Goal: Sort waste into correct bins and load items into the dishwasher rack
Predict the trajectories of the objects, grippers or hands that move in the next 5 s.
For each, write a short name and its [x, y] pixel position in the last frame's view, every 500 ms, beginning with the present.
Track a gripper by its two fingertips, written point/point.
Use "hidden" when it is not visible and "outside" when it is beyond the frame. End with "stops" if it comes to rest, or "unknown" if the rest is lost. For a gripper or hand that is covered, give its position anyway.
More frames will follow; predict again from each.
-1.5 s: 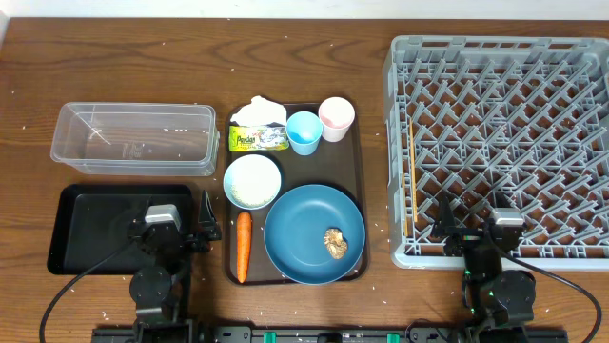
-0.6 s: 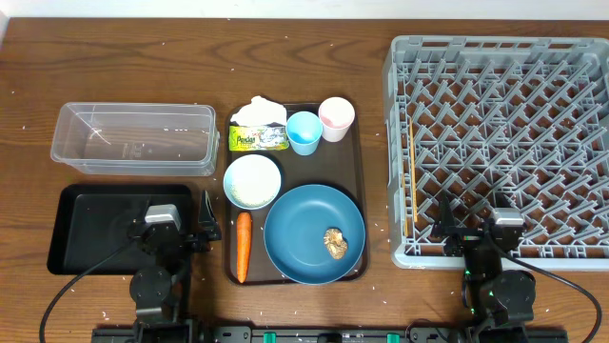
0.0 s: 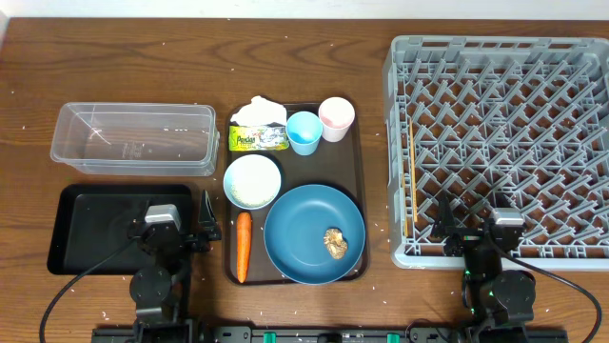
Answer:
light blue cup: [304, 132] [304, 132] [304, 132] [304, 132] [304, 132] [304, 132] [304, 132] [304, 132] [304, 125] [345, 148] [361, 162]
robot's left gripper: [156, 198]/[206, 195] [170, 195]/[218, 196] [189, 178]/[237, 192] [221, 126]/[264, 130] [237, 105]/[281, 109] [265, 114]/[295, 118] [285, 124]/[297, 125] [290, 127]/[291, 128] [281, 120]/[282, 121] [332, 134]/[333, 134] [349, 142]/[349, 143]
robot's right gripper: [442, 194]/[493, 194] [441, 194]/[492, 194] [430, 196]/[480, 186] [426, 161]/[475, 157] [399, 165]/[440, 158] [398, 169]/[439, 163] [398, 173]/[439, 167] [398, 176]/[438, 171] [400, 173]/[439, 168] [387, 165]/[403, 137] [386, 196]/[390, 155]

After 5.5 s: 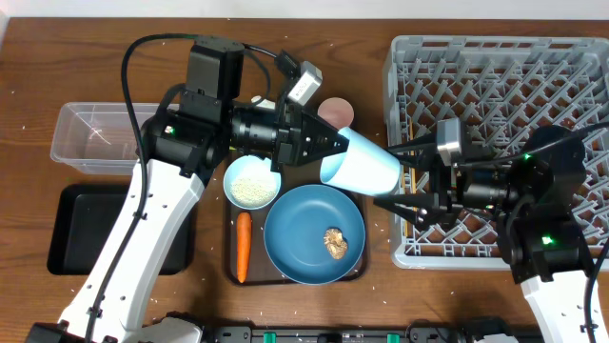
light blue cup: [360, 164] [386, 141] [462, 133] [547, 157] [586, 182] [582, 184] [574, 193] [566, 203] [555, 207] stops
robot's left gripper: [350, 144]/[350, 145] [343, 129]/[347, 153] [308, 110]/[315, 127] [308, 112]/[315, 128] [308, 112]/[315, 128] stops
robot's right gripper: [375, 199]/[377, 159] [382, 177]/[387, 152] [467, 135]/[480, 139] [567, 161]/[587, 183] [589, 183]/[596, 208] [583, 179]/[588, 203] [578, 175]/[581, 199] [576, 190]/[583, 218] [581, 188]/[592, 225] [568, 194]/[580, 222] [562, 187]/[577, 216]

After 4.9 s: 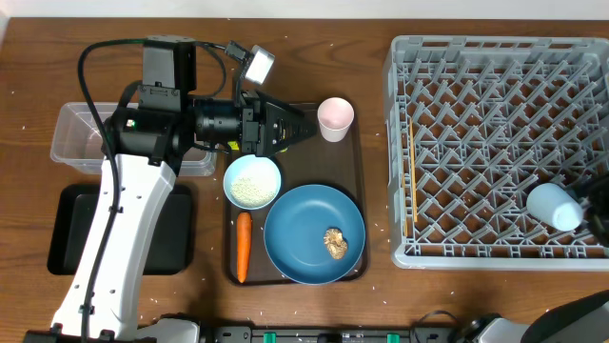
light blue cup: [555, 207] [552, 194] [552, 194] [550, 201] [549, 205] [549, 205] [549, 205] [549, 205] [549, 205] [549, 205] hidden
pink cup: [336, 118] [336, 118] [336, 118] [336, 118] [336, 118] [336, 118] [336, 118] [338, 119] [342, 118] [368, 141] [370, 149]
robot's left gripper: [304, 115]/[314, 129] [304, 115]/[315, 129] [304, 115]/[315, 129] [304, 115]/[315, 129] [285, 106]/[309, 118] [292, 93]/[315, 100] [305, 106]/[326, 112] [326, 121]/[328, 122] [333, 114]/[333, 115] [367, 137]/[367, 138] [370, 146]/[371, 146]
robot's right gripper: [570, 190]/[585, 220] [558, 130]/[568, 155] [556, 137]/[575, 159] [537, 155]/[555, 179] [546, 146]/[569, 172] [513, 171]/[535, 196] [512, 177]/[536, 201] [513, 178]/[538, 202] [508, 178]/[536, 198] [437, 173]/[456, 152] [394, 185]/[406, 143]

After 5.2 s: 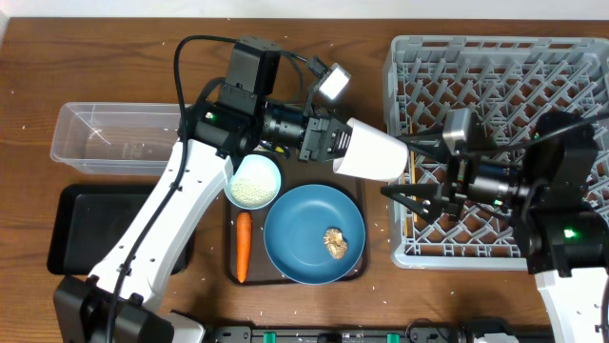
pink cup: [370, 152] [378, 149] [452, 143] [585, 170] [601, 189] hidden hidden hidden hidden [583, 181] [583, 181]
robot's left gripper: [371, 146]/[371, 146] [370, 141]/[373, 149] [365, 131]/[372, 144] [366, 132]/[372, 145] [366, 133]/[372, 146] [366, 133]/[372, 146] [366, 133]/[372, 146] [301, 128]/[324, 132] [230, 138]/[264, 139] [238, 137]/[269, 138] [264, 133]/[291, 139]
robot's right gripper: [384, 185]/[394, 145] [376, 173]/[385, 148] [446, 162]/[468, 163] [580, 180]/[592, 203] [606, 188]/[605, 212] [605, 178]/[597, 207] outside/[607, 183] [536, 115]/[550, 129] [410, 168]/[439, 162] [380, 176]/[409, 169] [378, 178]/[407, 172]

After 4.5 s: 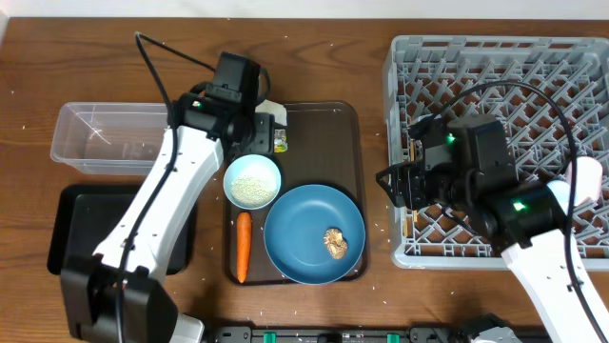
yellow-green snack wrapper: [258, 139] [258, 139] [258, 139] [257, 140] [257, 142] [261, 142] [257, 141] [248, 145] [215, 145] [175, 143] [172, 141]
robot's left gripper: [239, 134]/[270, 136] [264, 133]/[291, 140] [269, 134]/[289, 142] [274, 140]/[281, 143] [277, 126]/[278, 127] [272, 109]/[276, 111] [272, 134]/[293, 143] [281, 141]/[281, 141] [241, 103]/[242, 103] [198, 113]/[200, 113] [191, 115]/[192, 115]
robot's right gripper: [379, 176]/[409, 169] [378, 178]/[408, 172] [379, 181]/[408, 175] [380, 185]/[409, 179] [380, 185]/[409, 180] [380, 185]/[409, 179] [380, 188]/[410, 182] stops

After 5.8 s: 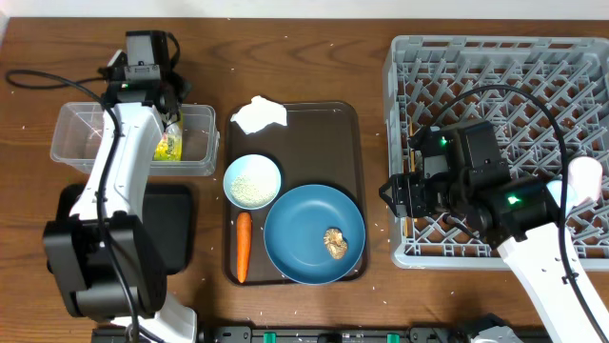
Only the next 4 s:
crumpled white napkin: [259, 113] [259, 113] [259, 113] [259, 113] [246, 108] [234, 103] [217, 120] [199, 138] [196, 145]
robot's left gripper: [161, 101]/[172, 87] [232, 76]/[253, 75] [245, 94]/[270, 98] [256, 98]/[263, 100] [258, 107]/[259, 108] [211, 90]/[212, 91] [156, 112]/[157, 112] [145, 121]/[191, 120] [168, 114]/[219, 115]

